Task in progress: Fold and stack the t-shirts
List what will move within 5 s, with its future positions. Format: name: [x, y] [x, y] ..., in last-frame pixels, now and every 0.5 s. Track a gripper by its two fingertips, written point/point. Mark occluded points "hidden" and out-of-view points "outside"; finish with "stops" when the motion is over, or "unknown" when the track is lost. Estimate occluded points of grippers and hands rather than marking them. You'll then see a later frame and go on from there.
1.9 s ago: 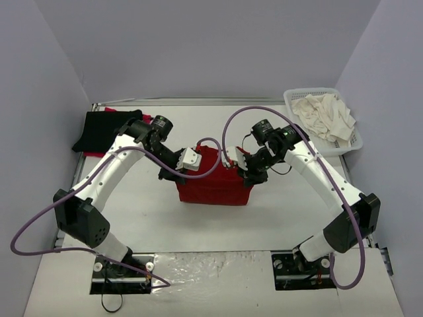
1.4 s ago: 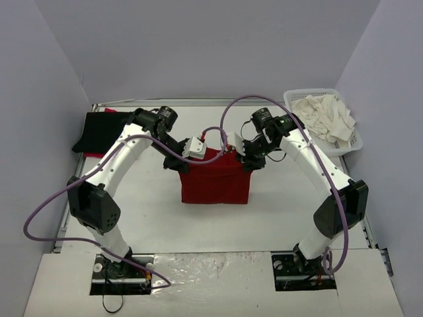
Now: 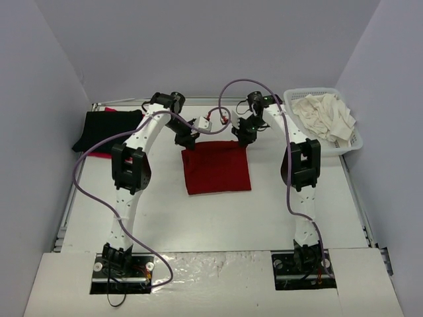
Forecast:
left gripper: [188, 149]/[192, 148] [174, 141]/[180, 140] [159, 134]/[166, 131] [148, 143]/[156, 135] [139, 166]/[150, 150] [131, 185]/[145, 163] [130, 188]/[144, 164] [128, 192]/[140, 167] [127, 194]/[138, 169] [129, 194]/[140, 170] [131, 194]/[141, 168]
right gripper: [245, 146]/[241, 145] [246, 142]/[239, 139] [247, 139]/[235, 132] [245, 132]/[227, 123] [243, 129]/[223, 123] [241, 125]/[219, 122] [237, 118]/[212, 115] [213, 122]/[187, 123] [210, 128]/[184, 129] [216, 148]/[190, 148] [228, 196]/[201, 193]

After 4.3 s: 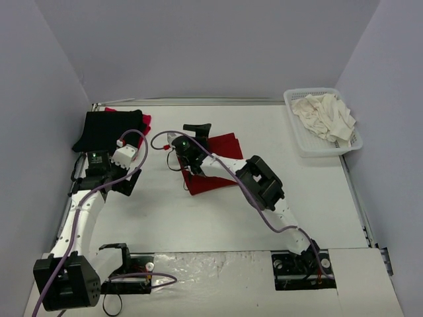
dark red t-shirt: [213, 164] [213, 164] [213, 164] [213, 164] [213, 163] [213, 160] stops
left gripper: [128, 195]/[139, 170] [130, 194]/[141, 169] [131, 193]/[141, 167] [131, 193]/[141, 167] [132, 192]/[142, 166] [138, 185]/[144, 159] [144, 178]/[147, 153] [154, 168]/[152, 144] [164, 167]/[158, 137] [181, 151]/[172, 134] [185, 152]/[179, 137]
right gripper: [210, 125]/[184, 127] [222, 173]/[195, 171] [225, 204]/[198, 201] [212, 209]/[185, 206] [206, 202]/[180, 201] [204, 192]/[181, 191] [203, 182]/[182, 181] [202, 174]/[183, 172] [201, 175]/[183, 173] [200, 174]/[181, 172] [199, 179]/[177, 177]

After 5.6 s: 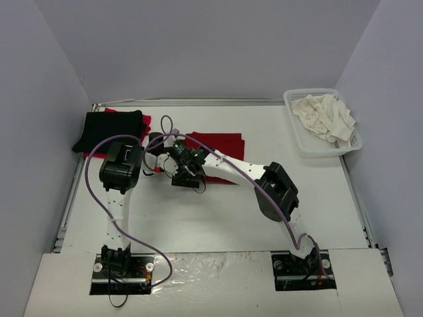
dark red t-shirt: [213, 158] [209, 152] [199, 147] [183, 141] [169, 139] [160, 137] [153, 128] [149, 122] [141, 118] [135, 116] [132, 118]
left gripper: [188, 153]/[186, 141] [194, 151]/[192, 145] [189, 145]/[187, 142] [174, 136]/[175, 132] [159, 131]/[163, 128] [150, 126]/[154, 124] [145, 119]/[150, 117] [141, 114]/[146, 112] [133, 111]/[139, 109] [125, 110]/[131, 108] [121, 111]/[126, 109]
right gripper: [198, 185]/[172, 183] [255, 173]/[237, 161] [267, 178]/[252, 160] [264, 185]/[249, 166] [265, 187]/[251, 167] [265, 188]/[251, 168] [266, 189]/[252, 169] stops

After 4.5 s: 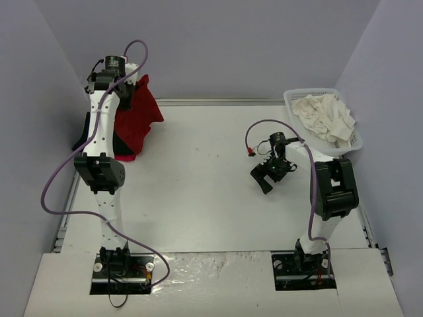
dark red t-shirt: [134, 116] [132, 118] [128, 119] [125, 121] [122, 123] [120, 123] [118, 124] [117, 124] [114, 127] stops
left gripper: [125, 110]/[130, 108] [120, 111]/[126, 109] [113, 112]/[118, 110] [106, 115]/[112, 113] [101, 118]/[107, 116] [99, 120]/[104, 118] [96, 122]/[101, 120] [95, 123]/[100, 121] [90, 123]/[99, 123] [82, 115]/[95, 115] [76, 136]/[97, 135]
right gripper: [268, 193]/[252, 173] [268, 192]/[252, 172] [269, 191]/[253, 172] [271, 190]/[254, 171] [272, 189]/[256, 170] [272, 189]/[256, 169] [273, 189]/[256, 168] [274, 188]/[257, 168] stops

